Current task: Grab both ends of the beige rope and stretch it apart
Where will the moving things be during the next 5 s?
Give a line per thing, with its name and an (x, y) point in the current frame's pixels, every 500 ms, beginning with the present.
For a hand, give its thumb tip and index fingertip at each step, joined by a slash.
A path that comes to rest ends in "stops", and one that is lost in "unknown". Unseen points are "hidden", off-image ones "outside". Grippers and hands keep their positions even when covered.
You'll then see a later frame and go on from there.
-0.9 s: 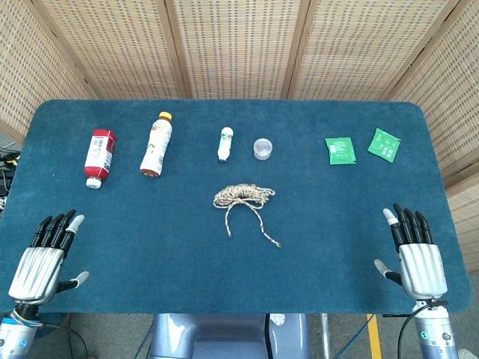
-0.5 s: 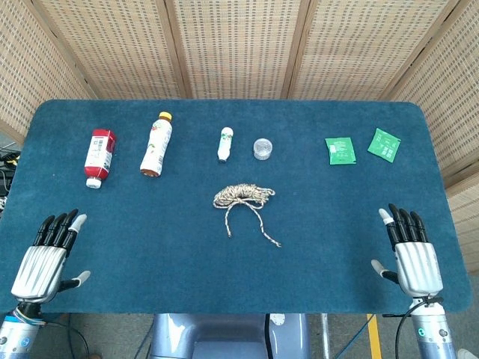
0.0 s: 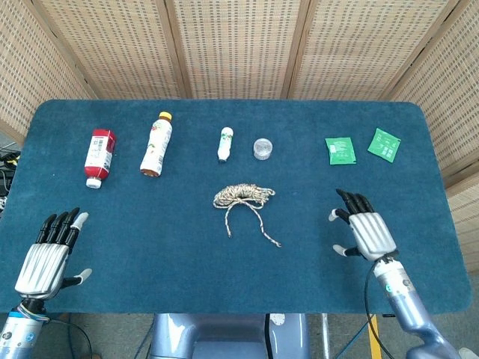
left robot hand: (91, 271)/(87, 214) (92, 270)/(90, 213) (95, 269)/(93, 213) (96, 268)/(95, 213) (97, 268)/(96, 212) (100, 266)/(101, 211) (121, 251)/(128, 204) (174, 222)/(187, 200) (212, 228)/(224, 215) (228, 234)/(237, 224) (233, 232)/(240, 226)
right robot hand: (335, 247)/(331, 218) (295, 246)/(293, 228) (280, 248)/(279, 233) (275, 248)/(274, 236) (274, 247)/(274, 240) (274, 241)/(275, 236) (277, 233)/(277, 228) (278, 230)/(278, 226) stops

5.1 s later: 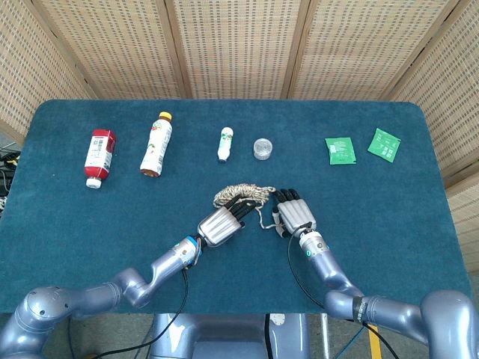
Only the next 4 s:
left robot hand: (234, 232)/(240, 227) (234, 231)/(239, 227) (234, 230)/(239, 227) (233, 229)/(238, 226) (217, 220)/(222, 216) (167, 207)/(171, 202) (135, 202)/(139, 197) (126, 215)/(142, 178) (115, 221)/(120, 171)
right robot hand: (277, 227)/(277, 223) (277, 227)/(277, 223) (277, 227)/(277, 223) (278, 227)/(278, 222) (283, 222)/(283, 217) (316, 212)/(316, 206) (348, 208)/(348, 202) (352, 217)/(350, 182) (357, 231)/(360, 182)

